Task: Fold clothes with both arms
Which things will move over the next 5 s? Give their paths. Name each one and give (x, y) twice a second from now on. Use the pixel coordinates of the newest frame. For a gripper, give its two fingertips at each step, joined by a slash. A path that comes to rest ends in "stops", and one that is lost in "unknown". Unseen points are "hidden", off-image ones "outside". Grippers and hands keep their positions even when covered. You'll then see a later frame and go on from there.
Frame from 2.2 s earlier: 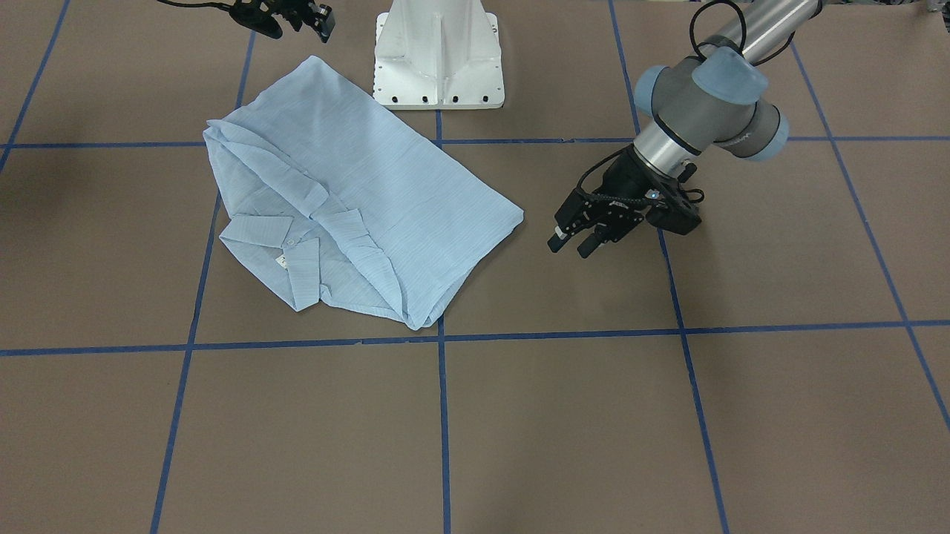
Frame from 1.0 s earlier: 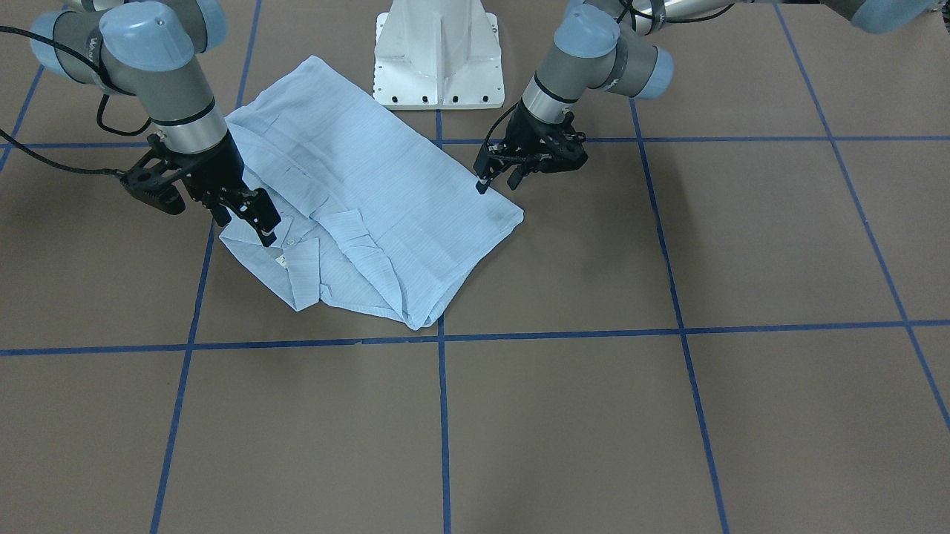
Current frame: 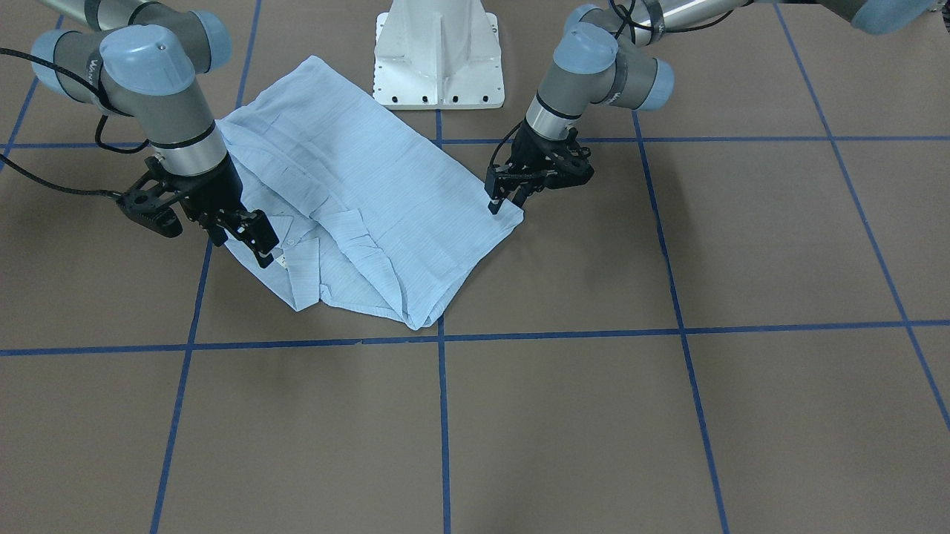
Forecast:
light blue shirt: (358, 200) (375, 219) (392, 238) (409, 258) (425, 278) (441, 298) (445, 304) stops
robot's left gripper: (515, 208)/(491, 212) (506, 215)/(503, 215) (527, 249)/(527, 249) (548, 362)/(548, 363) (567, 423)/(562, 424) (591, 402)/(556, 407) (620, 388)/(585, 388) (626, 386)/(591, 387) stops
robot's right gripper: (267, 267)/(225, 247) (273, 268)/(230, 249) (278, 267)/(235, 249) (271, 270)/(228, 250) (284, 266)/(241, 247) (342, 239)/(296, 227) (390, 196)/(338, 201) (398, 178)/(351, 192) (406, 161)/(364, 180) (405, 162)/(365, 180) (397, 170)/(357, 187)

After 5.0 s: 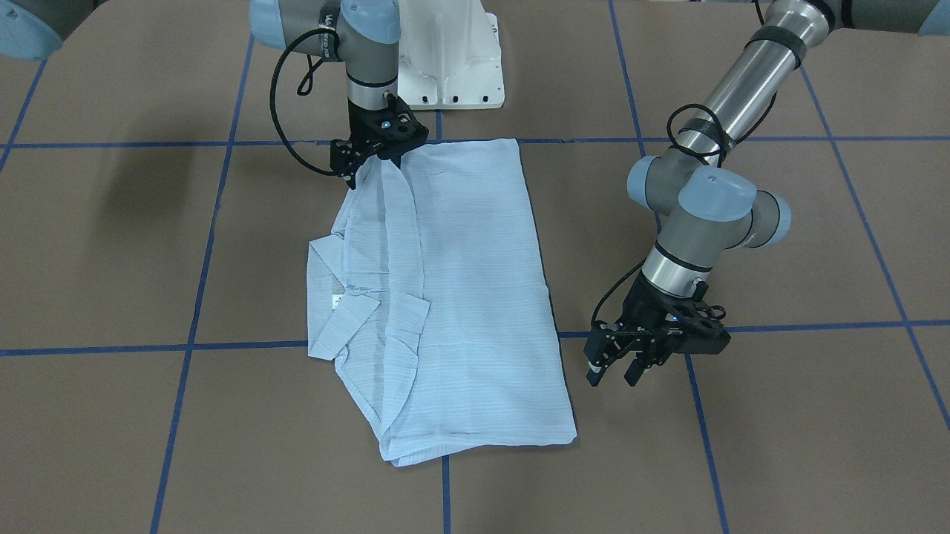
robot's left gripper: (627, 384)/(592, 384) (625, 382)/(590, 382) (622, 381)/(587, 380) (615, 376)/(580, 374) (611, 373)/(575, 371) (614, 360)/(567, 356) (616, 358)/(571, 353) (614, 356)/(568, 351) (615, 353)/(569, 347) (620, 349)/(575, 344) (605, 274)/(567, 268)
robot's right gripper: (397, 170)/(356, 188) (358, 180)/(315, 196) (315, 168)/(269, 182) (352, 173)/(301, 176) (388, 167)/(346, 154) (397, 161)/(367, 141) (397, 159)/(372, 136) (393, 167)/(369, 144) (396, 172)/(376, 153) (390, 168)/(388, 166) (388, 164)/(388, 164)

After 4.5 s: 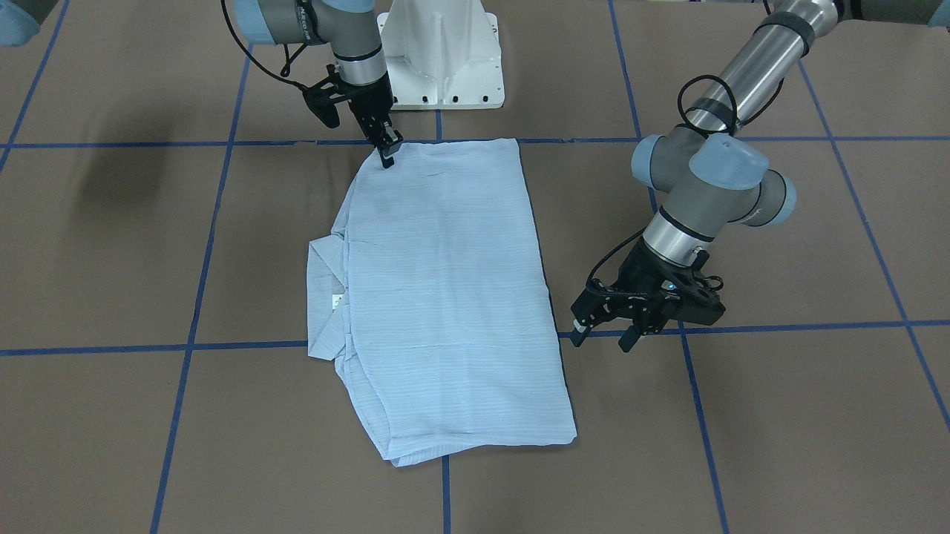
light blue shirt: (445, 304) (445, 304) (445, 304) (445, 304) (445, 304) (445, 304) (445, 304) (445, 304) (444, 299) (444, 325) (444, 344)
robot's left gripper: (620, 350)/(575, 344) (609, 285)/(569, 278) (559, 161)/(531, 159) (527, 132)/(501, 135) (522, 140)/(496, 144) (518, 147)/(497, 151) (516, 150)/(500, 153) (507, 150)/(507, 150) (492, 134)/(491, 134) (500, 213)/(500, 213) (538, 308)/(538, 308)
robot's right gripper: (390, 169)/(387, 166) (389, 164)/(388, 164) (388, 163)/(388, 163) (389, 163)/(389, 163) (390, 162)/(389, 162) (390, 162)/(390, 162) (390, 162)/(389, 162) (389, 162)/(389, 162) (389, 146)/(389, 146) (374, 181)/(373, 181) (370, 291)/(369, 290)

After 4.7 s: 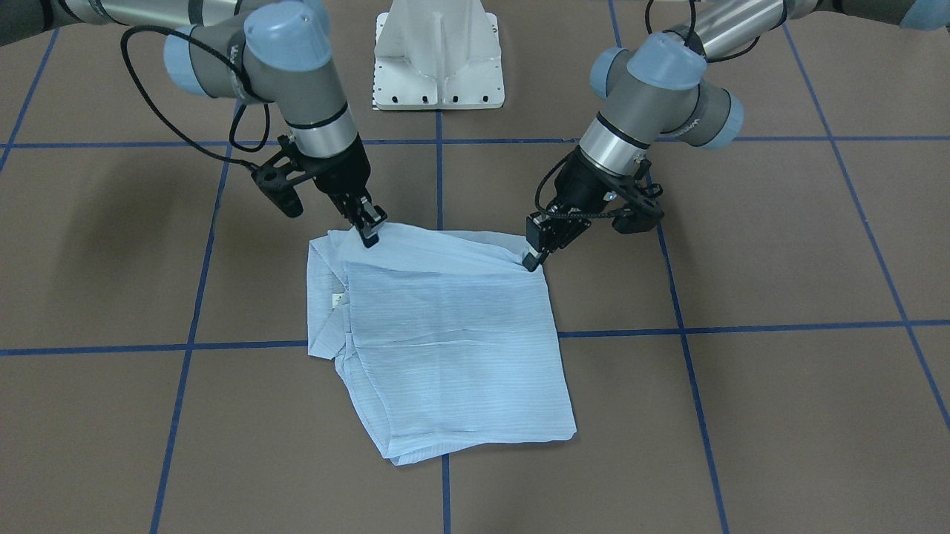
light blue shirt: (444, 340) (445, 348) (446, 356) (447, 361) stops
robot's left gripper: (524, 261)/(524, 261) (535, 333)/(535, 333) (529, 370)/(529, 370) (555, 403)/(555, 403) (570, 413)/(569, 413) (579, 412)/(569, 417) (611, 411)/(571, 423) (686, 406)/(633, 402) (829, 372)/(769, 350) outside/(929, 323) outside
robot's right gripper: (373, 231)/(373, 231) (364, 341)/(363, 341) (378, 391)/(378, 391) (386, 409)/(386, 408) (394, 421)/(393, 420) (405, 432)/(393, 422) (402, 469)/(357, 431) (283, 490)/(227, 459) (29, 477)/outside outside outside

